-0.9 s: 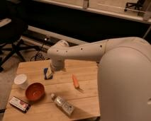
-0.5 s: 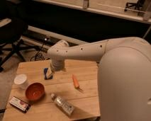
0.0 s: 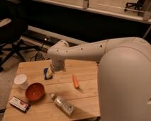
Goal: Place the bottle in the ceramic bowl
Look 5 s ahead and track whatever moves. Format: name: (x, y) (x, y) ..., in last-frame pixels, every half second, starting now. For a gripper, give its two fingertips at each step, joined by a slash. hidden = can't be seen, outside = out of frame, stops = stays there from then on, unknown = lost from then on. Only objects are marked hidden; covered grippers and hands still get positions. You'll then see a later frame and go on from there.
clear plastic bottle: (64, 105) (64, 105) (64, 105) (64, 105) (64, 105) (64, 105) (64, 105) (64, 106) (63, 107) (64, 106) (69, 101)
robot's right gripper: (48, 77)/(63, 70) (48, 77)/(63, 70) (48, 77)/(63, 70) (48, 77)/(63, 70) (50, 83)/(64, 74) (48, 96)/(60, 83) (43, 106)/(56, 94) (50, 103)/(61, 94) (53, 100)/(55, 97) (52, 96)/(53, 95) (62, 87)/(63, 87)

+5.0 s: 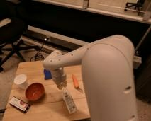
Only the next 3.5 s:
clear plastic bottle: (69, 101) (58, 83) (49, 74) (40, 77) (35, 80) (34, 85) (34, 87) (36, 86)
robot's right gripper: (62, 87)/(63, 87) (54, 69)/(55, 69) (46, 61)/(47, 61) (36, 64)/(37, 64) (28, 66)/(29, 66) (22, 76)/(31, 70) (21, 80)/(36, 71) (23, 77)/(38, 69)

